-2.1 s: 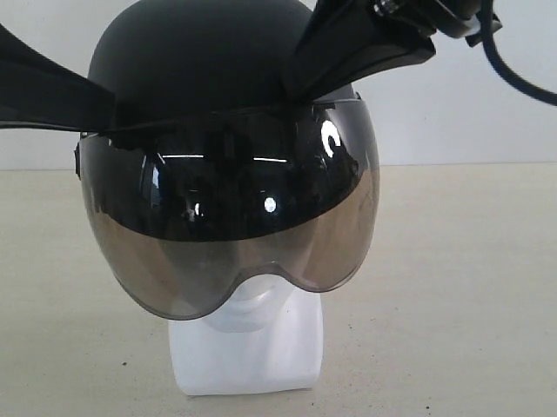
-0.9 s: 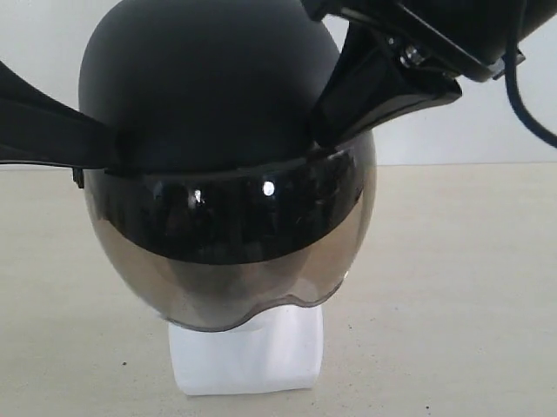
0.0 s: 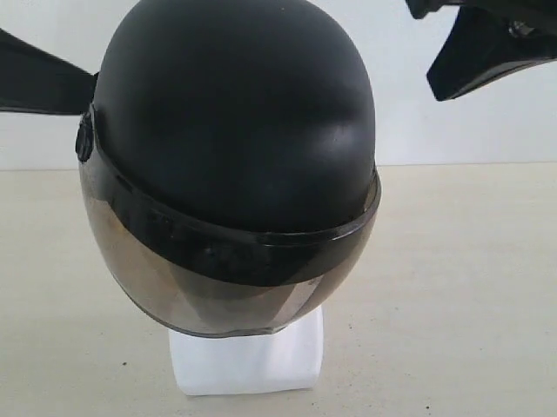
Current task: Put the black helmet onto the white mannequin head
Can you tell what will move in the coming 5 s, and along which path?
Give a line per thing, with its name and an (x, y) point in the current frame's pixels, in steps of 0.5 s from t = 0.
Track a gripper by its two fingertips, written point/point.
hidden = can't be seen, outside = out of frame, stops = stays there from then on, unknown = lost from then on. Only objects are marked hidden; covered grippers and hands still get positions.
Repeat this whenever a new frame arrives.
left gripper: (96, 83)/(91, 104) (7, 43)/(75, 108) (57, 75)/(91, 122) (80, 89)/(78, 132) (95, 97)/(85, 134) (98, 92)/(91, 130) (91, 84)/(90, 121) (48, 76)/(64, 118) outside outside outside
right gripper: (433, 89)/(414, 5) (417, 134)/(368, 94) (379, 146)/(338, 91) (371, 118)/(330, 47) (365, 89)/(333, 11) (361, 77)/(334, 3) (352, 55)/(334, 0) (366, 32)/(354, 0) outside outside outside

